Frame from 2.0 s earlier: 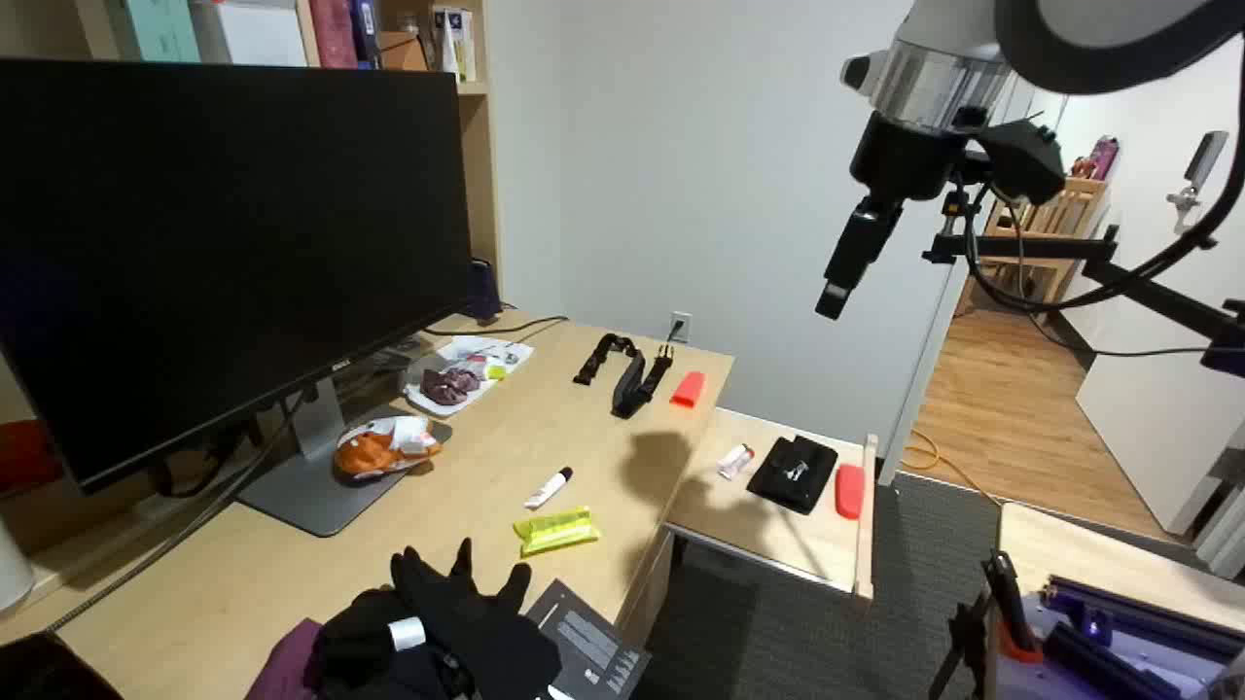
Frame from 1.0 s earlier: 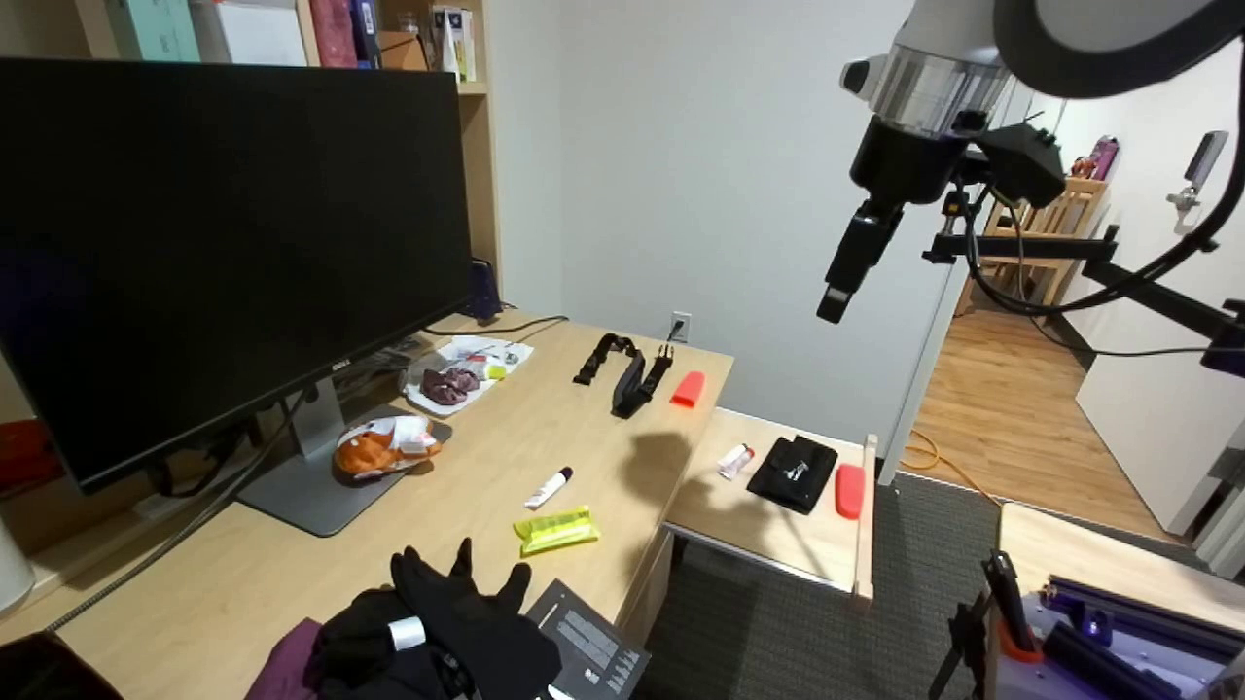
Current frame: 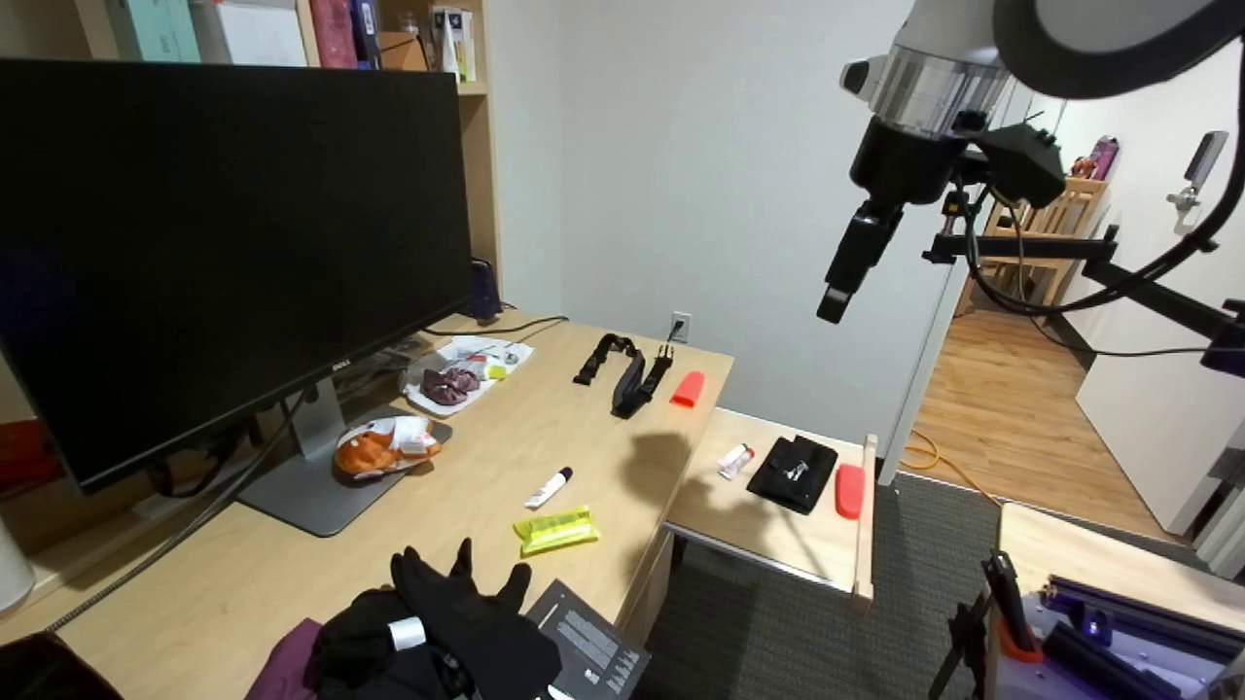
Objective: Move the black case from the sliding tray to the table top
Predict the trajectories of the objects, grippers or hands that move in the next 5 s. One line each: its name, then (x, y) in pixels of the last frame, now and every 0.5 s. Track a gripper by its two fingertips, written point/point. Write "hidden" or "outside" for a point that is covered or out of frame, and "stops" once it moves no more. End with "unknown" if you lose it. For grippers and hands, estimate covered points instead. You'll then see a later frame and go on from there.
gripper: (852, 282)/(828, 317) (851, 281)/(828, 316) (812, 299)/(779, 332) (777, 303)/(742, 334) (777, 303)/(741, 334) (774, 296)/(737, 325) (782, 295)/(737, 314) (820, 351)/(766, 362) (822, 366)/(768, 376) (805, 372)/(748, 371) (795, 398)/(740, 392)

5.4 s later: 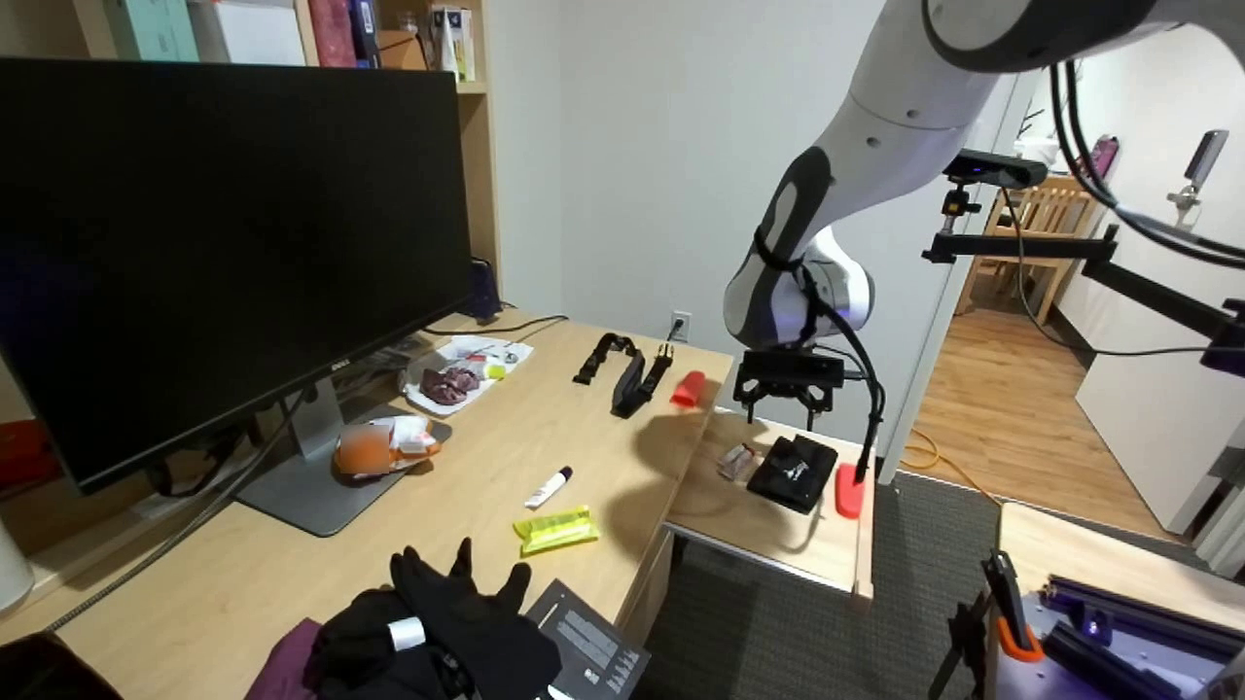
black case: (792, 473) (792, 473) (792, 473) (791, 472) (788, 471) (781, 467) (770, 460) (770, 457) (770, 455) (751, 447) (710, 433)
small white and red tube: (735, 461) (735, 461) (735, 461) (735, 461) (735, 461) (736, 459) (739, 452) (747, 439) (755, 427) (741, 414) (702, 400)
gripper: (807, 428)/(753, 421) (794, 442)/(743, 430) (797, 450)/(746, 437) (788, 449)/(738, 436) (772, 459)/(723, 445) (759, 462)/(725, 452) (745, 454)/(734, 451) (773, 455)/(764, 453) (783, 433)/(774, 431) (739, 422)/(729, 420) (704, 421)/(695, 418)

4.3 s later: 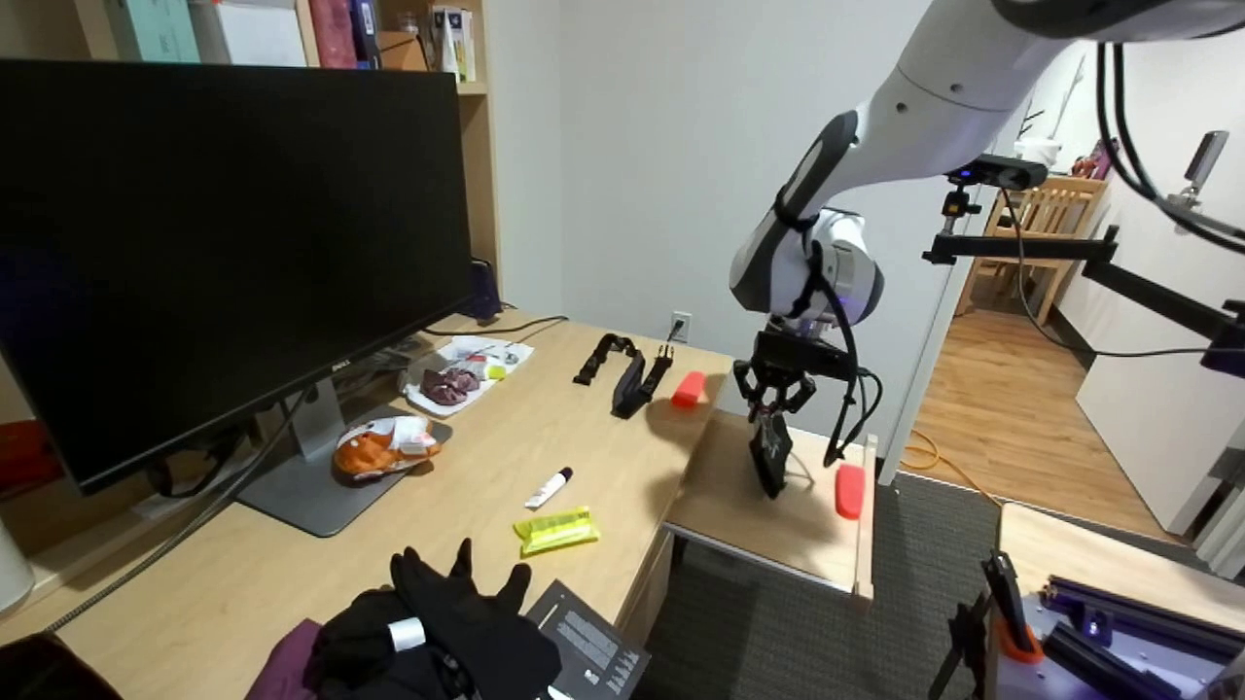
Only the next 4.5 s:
black case: (770, 453) (730, 439) (689, 426) (644, 397) (648, 432) (651, 435) stops
small white and red tube: (759, 420) (720, 406) (681, 393) (635, 368) (626, 402) (618, 414) (610, 425) stops
gripper: (763, 423)/(754, 420) (718, 426)/(709, 424) (686, 396)/(676, 392) (643, 361)/(633, 356) (636, 399)/(627, 395) (638, 414)/(622, 408) (639, 406)/(599, 390) (683, 373)/(630, 355) (795, 361)/(735, 361) (846, 370)/(792, 386)

